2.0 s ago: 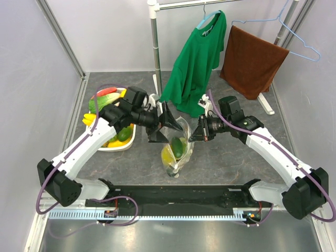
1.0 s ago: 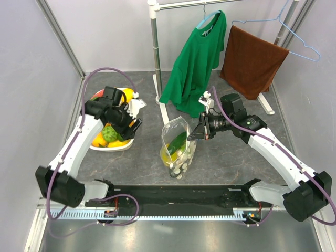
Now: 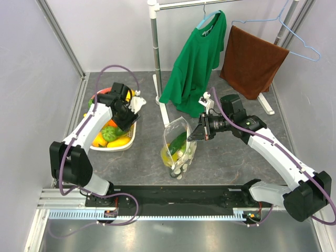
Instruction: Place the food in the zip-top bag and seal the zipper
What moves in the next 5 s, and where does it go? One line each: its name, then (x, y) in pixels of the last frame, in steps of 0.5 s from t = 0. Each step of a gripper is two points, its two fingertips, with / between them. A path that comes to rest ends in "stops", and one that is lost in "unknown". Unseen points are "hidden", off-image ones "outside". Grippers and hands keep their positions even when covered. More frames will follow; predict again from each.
green-orange mango: (123, 129) (163, 118) (174, 132) (179, 146) (178, 150) stops
bumpy round green fruit: (110, 134) (110, 134) (111, 134) (110, 134) (110, 134) (110, 134) (110, 134) (111, 134) (111, 132) (141, 132) (177, 132)
robot's left gripper: (122, 123)/(128, 130) (158, 106)/(164, 115) (171, 131)/(176, 134) (157, 115)/(167, 118) (95, 111)/(109, 115) (97, 128)/(113, 132) (103, 130)/(119, 135) (105, 129)/(119, 135) (106, 130)/(120, 136) (132, 108)/(143, 116) (176, 129)/(182, 140)

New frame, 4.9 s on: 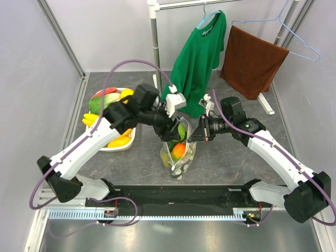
clear polka-dot zip-top bag: (178, 147) (178, 147) (178, 147) (176, 147) (177, 152) (177, 156) (176, 156) (173, 155) (174, 153) (175, 147) (174, 143)
green-orange mango: (178, 151) (178, 152) (178, 153) (179, 154) (184, 156) (183, 158) (183, 159) (182, 158) (183, 156) (184, 148) (185, 144)
bumpy round green fruit: (177, 132) (177, 135) (178, 135) (178, 136) (175, 142) (172, 147) (170, 146) hidden (174, 141) hidden hidden
dark green cucumber: (176, 142) (175, 143) (174, 143) (172, 147) (169, 154) (166, 161) hidden hidden hidden (169, 149) (170, 149)
yellow starfruit: (166, 156) (166, 157) (166, 157) (167, 162) (171, 168) (171, 172) hidden hidden (172, 171) (175, 161) (179, 156)
robot's left gripper: (174, 126)/(180, 137) (174, 123)/(185, 135) (159, 119)/(169, 129) (168, 138)/(168, 138) (166, 148)/(170, 155) (168, 138)/(165, 161) (189, 157)/(181, 178) (194, 156)/(184, 174) (186, 163)/(186, 163) (177, 137)/(177, 137) (180, 133)/(180, 133)
robot's right gripper: (188, 140)/(188, 140) (188, 140)/(188, 140) (189, 140)/(189, 140) (189, 139)/(189, 139) (185, 137)/(185, 137) (179, 135)/(179, 135) (178, 136)/(178, 136) (178, 144)/(178, 144) (178, 142)/(178, 142) (205, 124)/(207, 121) (204, 133)/(206, 127)

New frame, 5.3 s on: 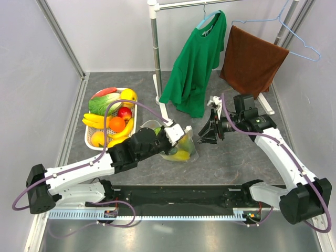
clear polka-dot zip-top bag: (173, 142) (174, 144) (174, 144) (175, 145) stops
yellow starfruit: (181, 155) (180, 159) (180, 159) (181, 159) (181, 160) (182, 160) (184, 160) (185, 160) (185, 160) (184, 159) (180, 157)
robot's left gripper: (183, 136)/(183, 136) (185, 143)/(185, 143) (185, 145)/(186, 145) (187, 128)/(190, 146) (194, 133)/(196, 146) (198, 132)/(198, 143) (198, 135)/(198, 139) (198, 131)/(197, 139) (197, 136)/(197, 137) (186, 133)/(186, 133) (163, 128)/(163, 128)
robot's right gripper: (197, 141)/(198, 134) (192, 143)/(193, 137) (191, 142)/(191, 142) (193, 140)/(193, 140) (195, 139)/(195, 139) (196, 139)/(196, 139) stops

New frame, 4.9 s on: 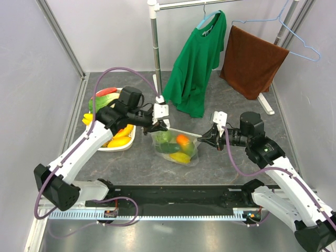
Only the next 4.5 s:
clear polka-dot zip-top bag: (176, 146) (174, 147) (174, 145) (176, 146) (175, 145) (180, 125) (187, 145) (185, 156) stops
green-orange mango: (185, 144) (185, 145) (186, 144) (185, 145) (185, 143) (191, 121) (195, 144) (193, 155) stops
bumpy round green fruit: (163, 137) (160, 139) (160, 139) (161, 139) (161, 138) (167, 119) hidden (173, 165) stops
dark green cucumber: (168, 148) (167, 151) (169, 150) (169, 151) (169, 148) (175, 128) (186, 135) (194, 141) stops
yellow starfruit: (180, 157) (180, 160) (182, 156) (182, 157) (181, 156) (187, 136) hidden (174, 140) stops
robot's left gripper: (167, 128)/(167, 128) (148, 128)/(148, 128) (140, 129)/(140, 130) (156, 124)/(156, 141) (168, 135)/(168, 135) (176, 111)/(176, 111) (184, 155)/(184, 155) (184, 161)/(185, 173) (144, 101)/(155, 114) (123, 126)/(137, 136)
robot's right gripper: (198, 138)/(198, 138) (200, 138)/(200, 138) (202, 138)/(202, 138) (200, 140)/(200, 140) (200, 141)/(200, 139) (203, 108)/(213, 102) (207, 104)/(217, 100) (208, 129)/(219, 124) (212, 124)/(225, 119) (214, 129)/(228, 123)

